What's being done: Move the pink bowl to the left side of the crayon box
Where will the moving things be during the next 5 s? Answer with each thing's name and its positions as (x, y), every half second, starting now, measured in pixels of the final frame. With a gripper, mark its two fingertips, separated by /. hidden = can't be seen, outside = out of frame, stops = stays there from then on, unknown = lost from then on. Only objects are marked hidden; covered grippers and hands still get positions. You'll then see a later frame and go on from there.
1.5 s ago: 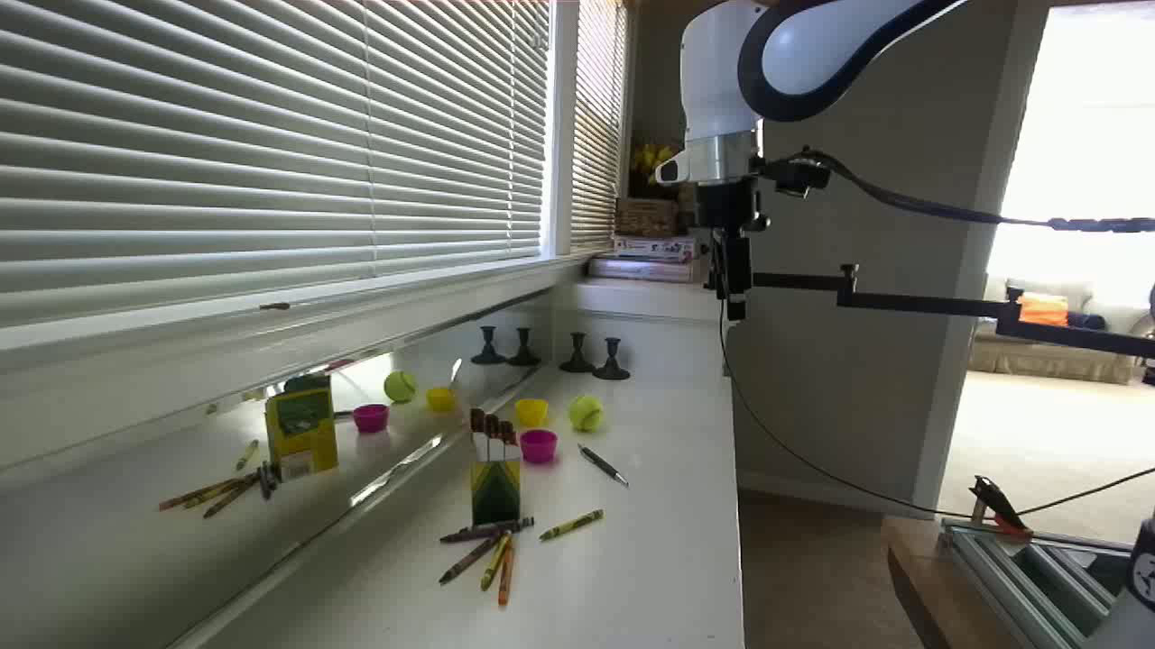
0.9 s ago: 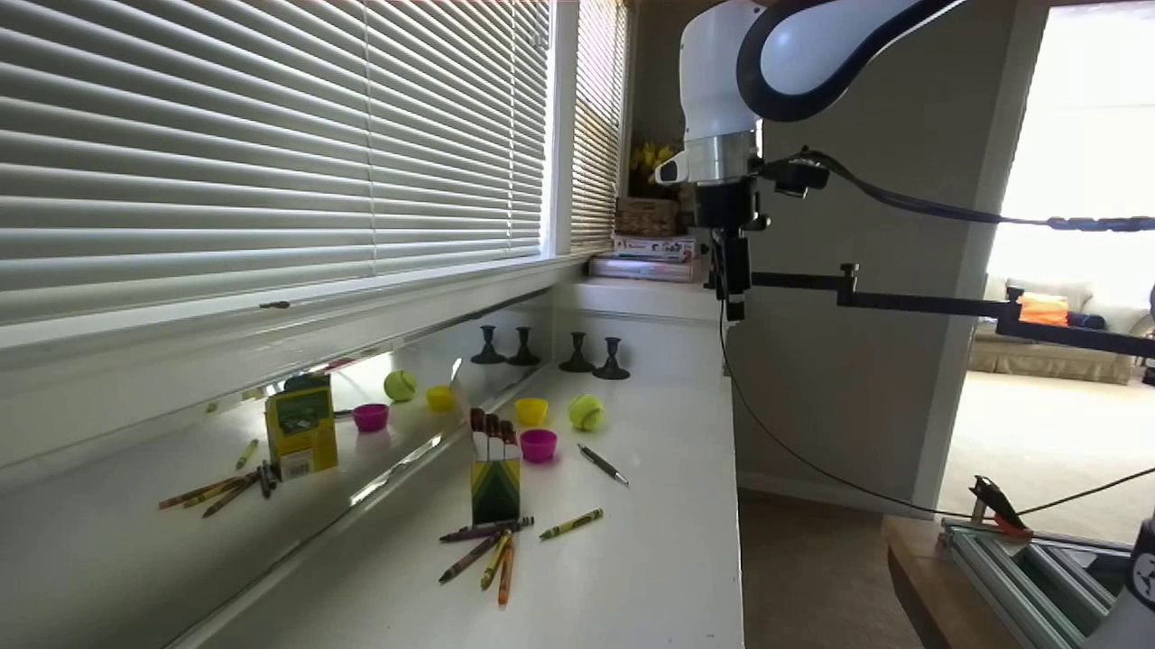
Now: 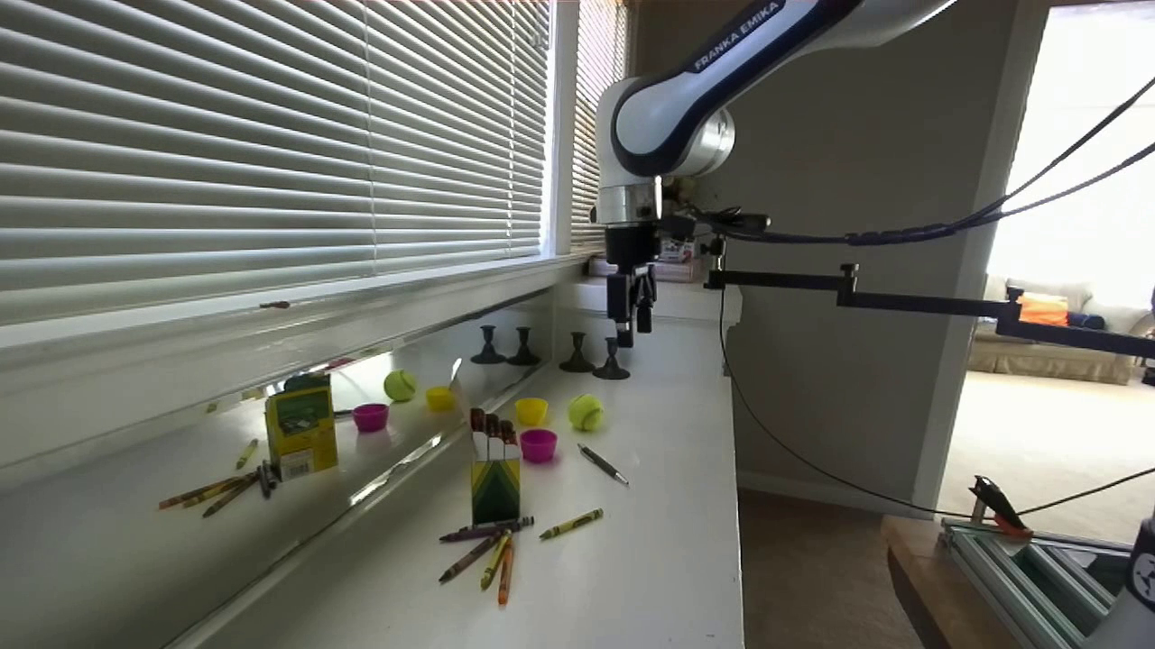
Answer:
pink bowl: (538, 445) (538, 445) (538, 445) (538, 445) (538, 445) (538, 445) (538, 445) (533, 438) (524, 426) (515, 413) (525, 401)
gripper: (646, 332)/(628, 346) (612, 358)/(579, 374) (603, 370)/(567, 384) (594, 384)/(559, 400) (583, 400)/(548, 418) (576, 415)/(547, 430) (566, 425)/(543, 437) (553, 434)/(536, 442) (536, 440)/(534, 441) (529, 421)/(526, 422) (530, 388)/(528, 389)

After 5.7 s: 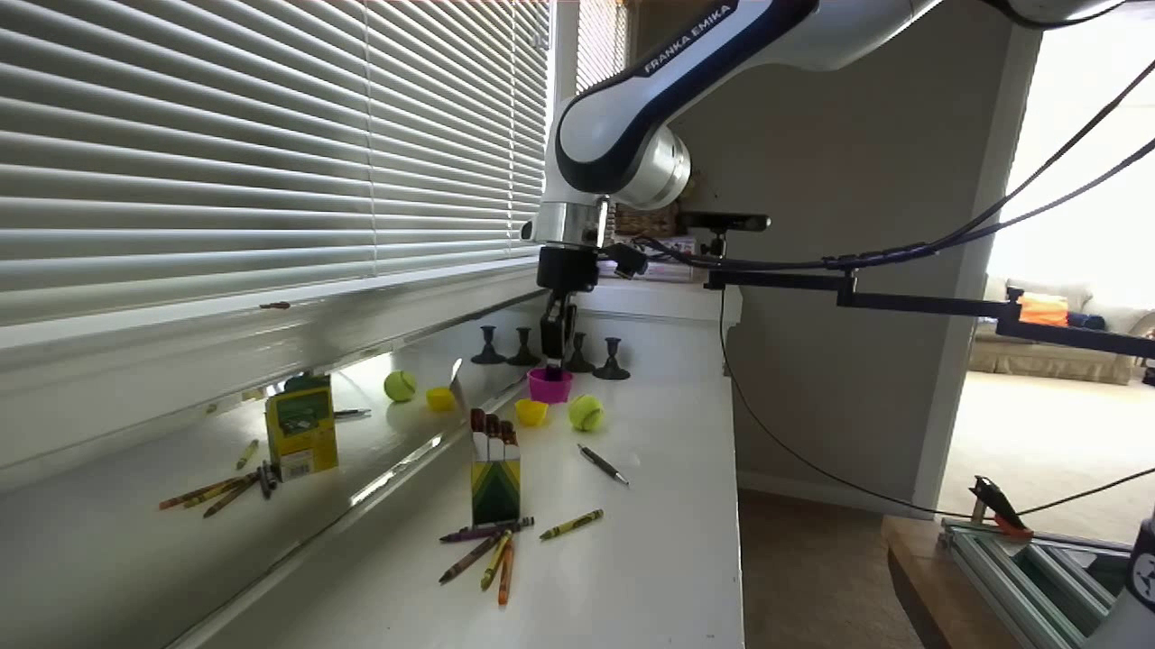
pink bowl: (550, 384) (543, 407) (536, 431) (509, 472) (482, 514) (460, 549) (438, 579) (427, 592) stops
gripper: (555, 383)/(554, 384) (545, 405)/(545, 406) (536, 427)/(536, 429) (517, 461)/(517, 463) (482, 501)/(482, 504) (458, 534)/(458, 537) (439, 564)/(439, 567) (426, 575)/(427, 580) (414, 547)/(417, 581) (431, 436)/(413, 485) (496, 335)/(464, 376)

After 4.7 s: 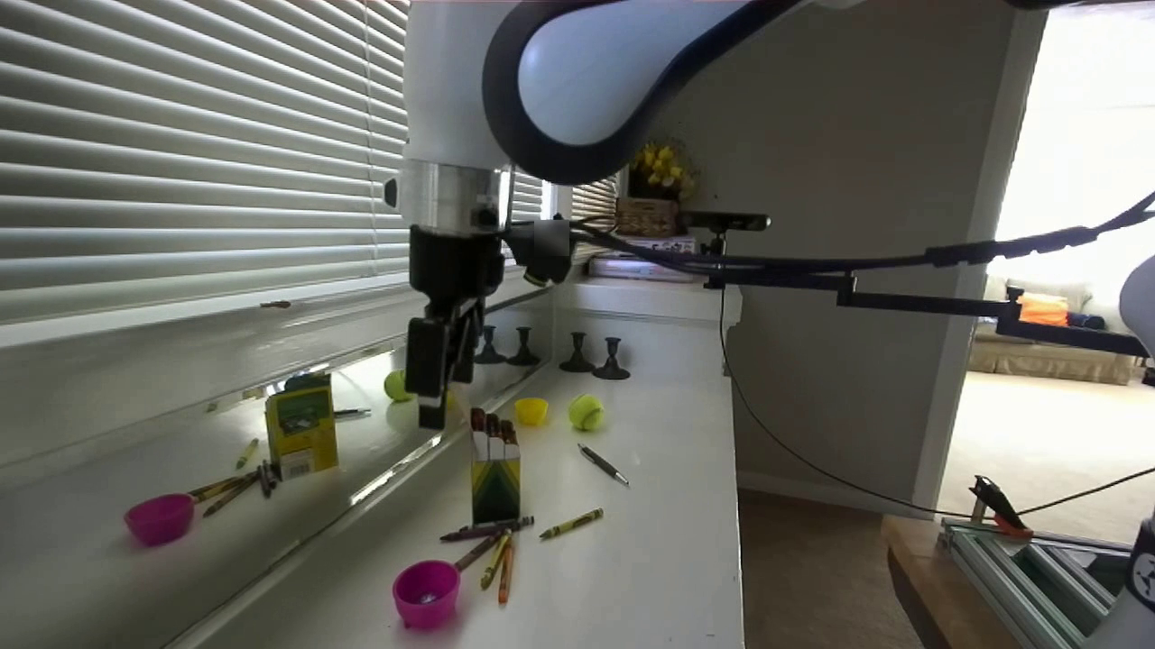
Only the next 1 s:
gripper: (460, 382)/(433, 425) (541, 316)/(515, 357) (566, 313)/(547, 353)

